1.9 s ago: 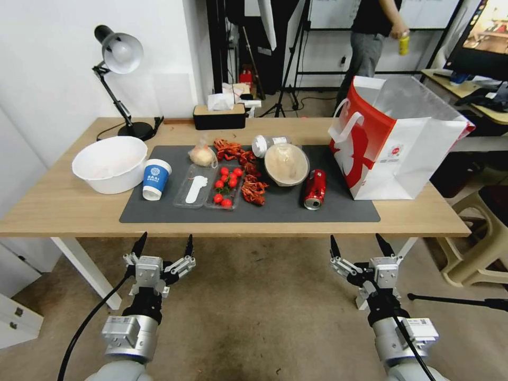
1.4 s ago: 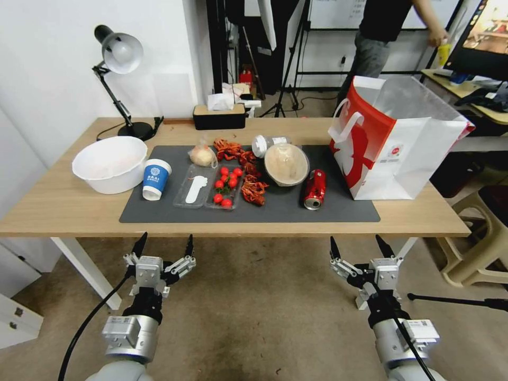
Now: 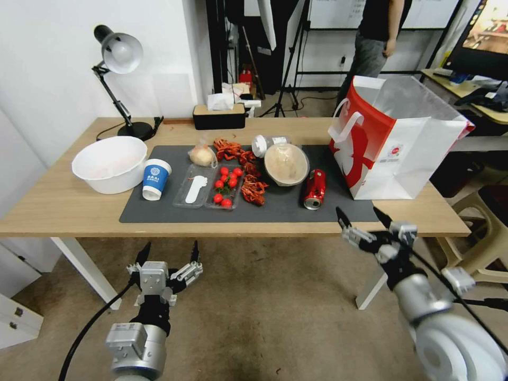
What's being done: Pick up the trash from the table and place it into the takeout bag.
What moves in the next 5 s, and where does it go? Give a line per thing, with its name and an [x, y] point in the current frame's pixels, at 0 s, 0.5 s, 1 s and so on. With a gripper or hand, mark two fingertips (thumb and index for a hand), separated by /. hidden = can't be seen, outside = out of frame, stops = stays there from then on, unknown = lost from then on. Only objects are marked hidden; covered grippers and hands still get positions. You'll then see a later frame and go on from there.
crushed red soda can: [315, 189] [315, 189] [315, 189] [315, 189] [315, 189] [321, 180] [332, 164] [343, 149] [380, 113] [424, 72] hidden
human hand on the left: [385, 56]/[388, 57] [379, 52]/[380, 53] [373, 47]/[372, 49] [362, 46]/[359, 49] [341, 51]/[338, 54] [335, 47]/[331, 50] [337, 39]/[334, 42] [339, 31]/[336, 33] stops
robot's left gripper: [152, 242]/[196, 241] [154, 248]/[197, 245] [152, 252]/[195, 249] [153, 254]/[195, 250] [152, 254]/[194, 251] [152, 254]/[194, 250] [152, 254]/[194, 250] [151, 253]/[193, 249] stops
robot's right gripper: [375, 211]/[339, 212] [368, 186]/[335, 183] [343, 187]/[311, 184] [336, 190]/[305, 187] [331, 192]/[301, 189] [327, 195]/[309, 193] [328, 194]/[314, 193] [336, 176]/[329, 176] [386, 103]/[379, 103] [425, 84]/[417, 83] [421, 90]/[391, 87]

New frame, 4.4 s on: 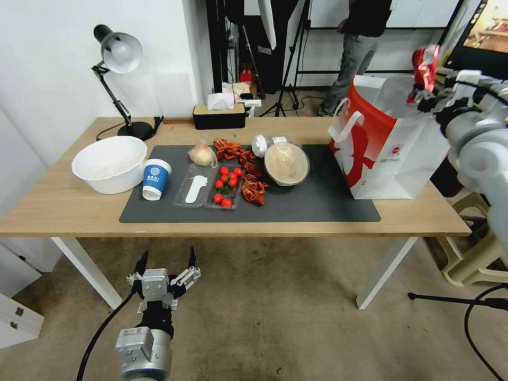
robot's right gripper: [430, 74]/[423, 73] [421, 90]/[395, 88] [409, 79]/[370, 77] [389, 129]/[352, 135] [390, 197]/[350, 199] [387, 218]/[347, 220] [370, 204]/[331, 206] [344, 198]/[311, 193] [317, 188]/[294, 171] [296, 184]/[278, 162] [295, 184]/[282, 164]

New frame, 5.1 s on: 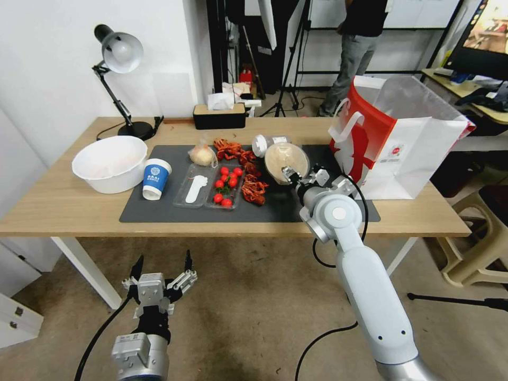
beige disposable bowl: [287, 164] [293, 163] [324, 129] [386, 69] [421, 56] hidden hidden hidden hidden hidden hidden
robot's right gripper: [294, 182]/[285, 167] [297, 177]/[296, 175] [306, 179]/[306, 179] [402, 90]/[402, 90] [444, 79]/[435, 78] [445, 88]/[412, 84] [426, 97]/[383, 92] [383, 132]/[344, 136] [369, 228]/[330, 231] [359, 220]/[321, 225] [321, 162]/[288, 170]

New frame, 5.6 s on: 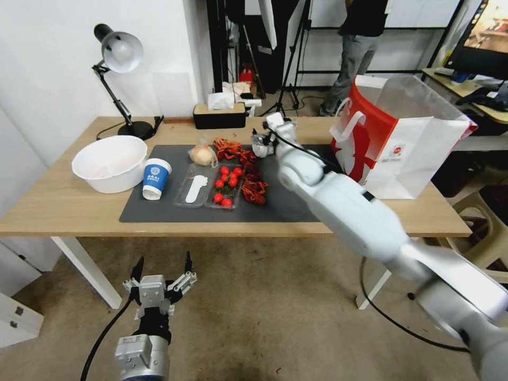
clear plastic cup with white lid: [271, 145] hidden [271, 145] [270, 145] [269, 143] [268, 139] [267, 131] [276, 94] [374, 28] [396, 92] hidden
robot's right gripper: [283, 117]/[254, 127] [274, 126]/[244, 126] [277, 128]/[248, 129] [280, 131]/[253, 136] [277, 137]/[253, 143] [270, 142]/[258, 145] [266, 143]/[262, 144] [273, 114]/[268, 115] [358, 48]/[351, 49] [422, 76]/[405, 78] [416, 70]/[375, 72]

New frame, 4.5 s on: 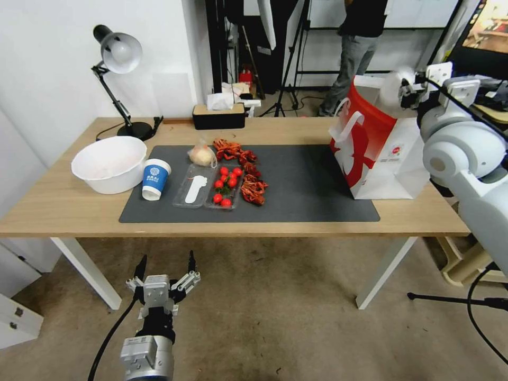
human hand on the left: outside outside outside outside outside [326, 44]/[324, 47] [330, 52]/[327, 55] [338, 51]/[335, 54] [333, 46]/[329, 47] outside outside
human hand on the right: outside outside outside outside [389, 48]/[392, 52] [358, 43]/[362, 46] [365, 45]/[368, 49] [378, 57]/[381, 61] outside outside outside
robot's left gripper: [148, 255]/[192, 251] [147, 254]/[190, 250] [146, 254]/[190, 249] [148, 252]/[191, 248] [147, 244]/[190, 240] [126, 203]/[167, 197] [129, 182]/[164, 180] [138, 177]/[171, 176] [138, 183]/[170, 180] [144, 190]/[165, 186] [153, 186]/[159, 184]
robot's right gripper: [422, 76]/[405, 78] [416, 70]/[375, 72] [371, 122]/[331, 124] [392, 182]/[350, 182] [377, 229]/[337, 231] [364, 228]/[325, 233] [358, 225]/[319, 232] [365, 223]/[325, 230] stops

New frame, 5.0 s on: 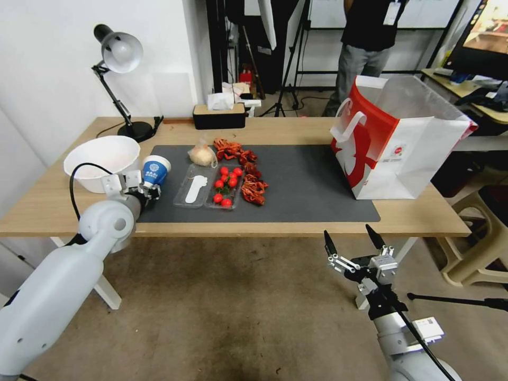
blue and white paper cup: [155, 175] [220, 107] [322, 57] hidden hidden hidden hidden hidden hidden hidden hidden
robot's left gripper: [153, 186]/[159, 184] [197, 137]/[199, 137] [310, 74]/[312, 75] [400, 70]/[402, 71] [393, 72]/[408, 83] [368, 65]/[402, 85] [294, 88]/[330, 103] [192, 148]/[228, 159] [137, 211]/[178, 215] [138, 240]/[178, 241] [149, 185]/[187, 191]
robot's right gripper: [366, 224]/[327, 231] [368, 224]/[328, 230] [377, 225]/[336, 230] [375, 230]/[334, 235] [372, 232]/[332, 236] [370, 231]/[330, 236] [378, 235]/[336, 239] [374, 236]/[332, 240] [375, 234]/[332, 239] [381, 239]/[338, 242] [371, 233]/[330, 238]

